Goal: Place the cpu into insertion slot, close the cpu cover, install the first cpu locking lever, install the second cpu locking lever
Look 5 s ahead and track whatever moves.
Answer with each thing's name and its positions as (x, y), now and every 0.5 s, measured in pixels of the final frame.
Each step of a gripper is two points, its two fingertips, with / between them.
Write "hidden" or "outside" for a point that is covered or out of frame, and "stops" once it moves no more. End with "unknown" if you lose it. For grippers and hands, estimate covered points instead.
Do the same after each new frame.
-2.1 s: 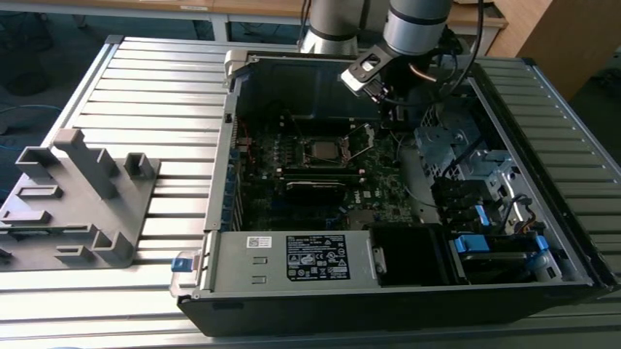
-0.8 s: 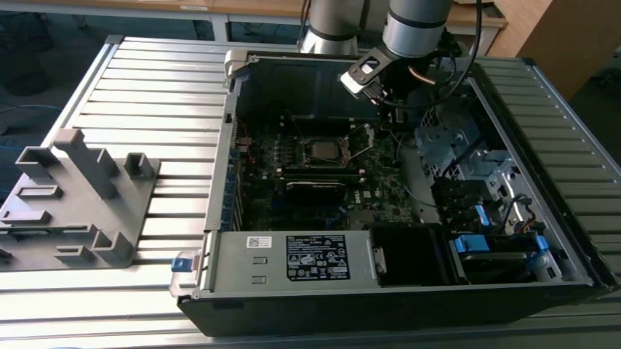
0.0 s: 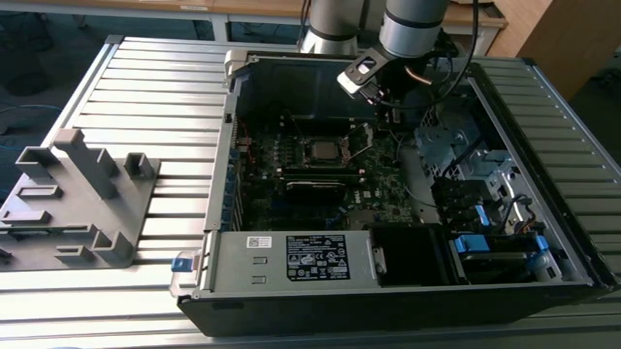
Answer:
metal CPU socket cover: (359, 141) (357, 139) (354, 138) (349, 137) (343, 137) (337, 139) (333, 143) (329, 147) (325, 151) stops
gripper: (379, 138)/(379, 137) (375, 137)/(374, 137) (368, 137)/(368, 137) (361, 137)/(361, 137) (353, 137)/(353, 137) (344, 137)/(344, 137) (339, 137)/(339, 137) stops

